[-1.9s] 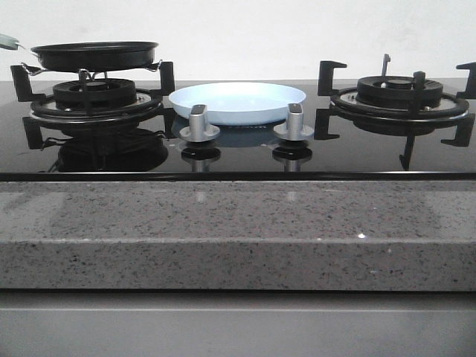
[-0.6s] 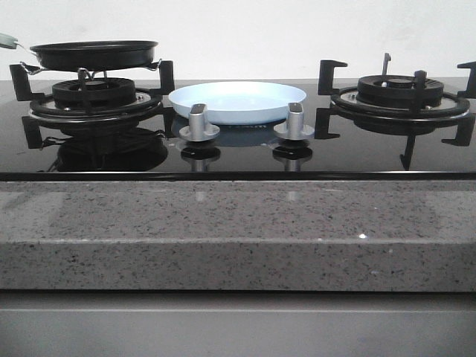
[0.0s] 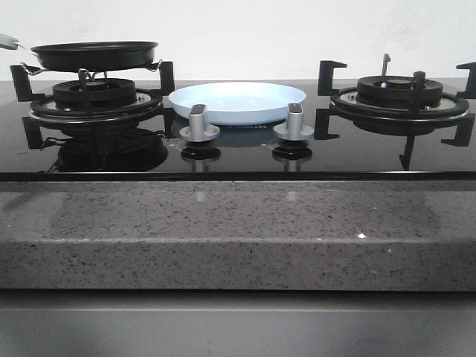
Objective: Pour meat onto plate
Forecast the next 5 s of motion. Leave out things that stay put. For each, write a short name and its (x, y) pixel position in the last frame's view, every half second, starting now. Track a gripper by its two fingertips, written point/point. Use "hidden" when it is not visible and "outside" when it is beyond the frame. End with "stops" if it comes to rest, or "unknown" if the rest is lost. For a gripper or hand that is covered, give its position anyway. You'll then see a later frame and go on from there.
light blue plate: (237, 103) (237, 103) (237, 103) (237, 103) (237, 103) (237, 103) (237, 103) (238, 107) (240, 55) (236, 16) (242, 70)
robot's right gripper: outside outside outside outside (318, 38)/(352, 45) (291, 76)/(316, 80) (287, 98)/(310, 100) (294, 99)/(298, 99) (293, 74)/(295, 74) outside (326, 68)/(329, 69)

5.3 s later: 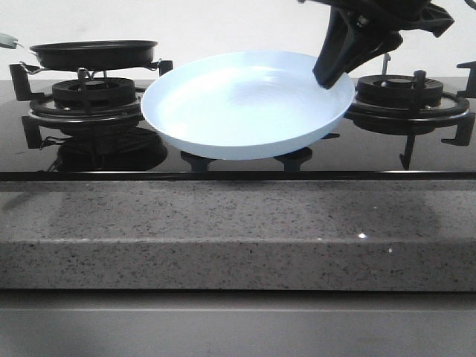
black frying pan: (93, 56) (93, 56) (93, 56) (93, 56) (93, 56) (93, 56) (93, 56) (85, 38) (89, 11) (165, 3) (199, 4)
brown meat slices: hidden hidden hidden hidden hidden hidden hidden hidden (96, 9) (182, 3) (217, 44)
robot's left gripper: outside outside outside outside outside outside outside/(5, 30) outside/(2, 29) outside outside outside

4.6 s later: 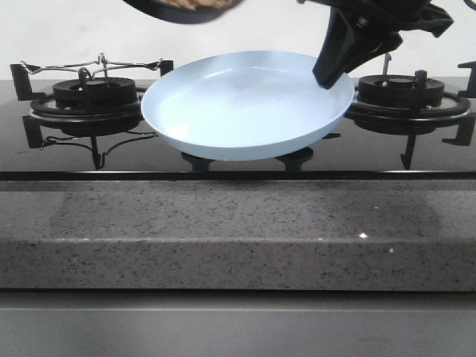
black frying pan: (181, 1) (204, 5) (227, 9) (209, 13) (133, 9) (84, 28) (92, 45) (93, 51) (91, 56) stops
brown meat slices: (199, 1) (221, 55) (244, 108) (247, 118) stops
robot's left gripper: outside outside outside outside outside outside outside/(1, 23) outside/(1, 25) outside outside outside

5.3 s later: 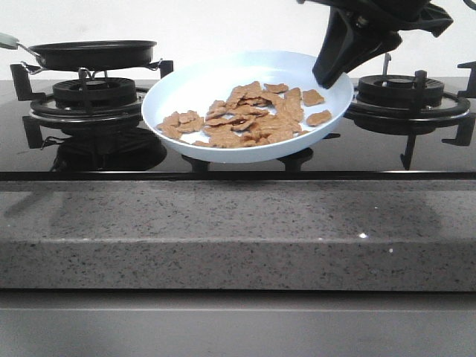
light blue plate: (248, 107) (249, 71) (245, 86) (241, 96) (236, 105) stops
brown meat slices: (247, 117) (248, 78) (243, 93) (239, 100) (236, 106) stops
robot's right gripper: (323, 73)/(325, 74) (326, 42)/(329, 43) (307, 64)/(309, 65) (293, 80)/(304, 83) (309, 22)/(330, 27) (399, 6)/(427, 13) outside outside outside stops

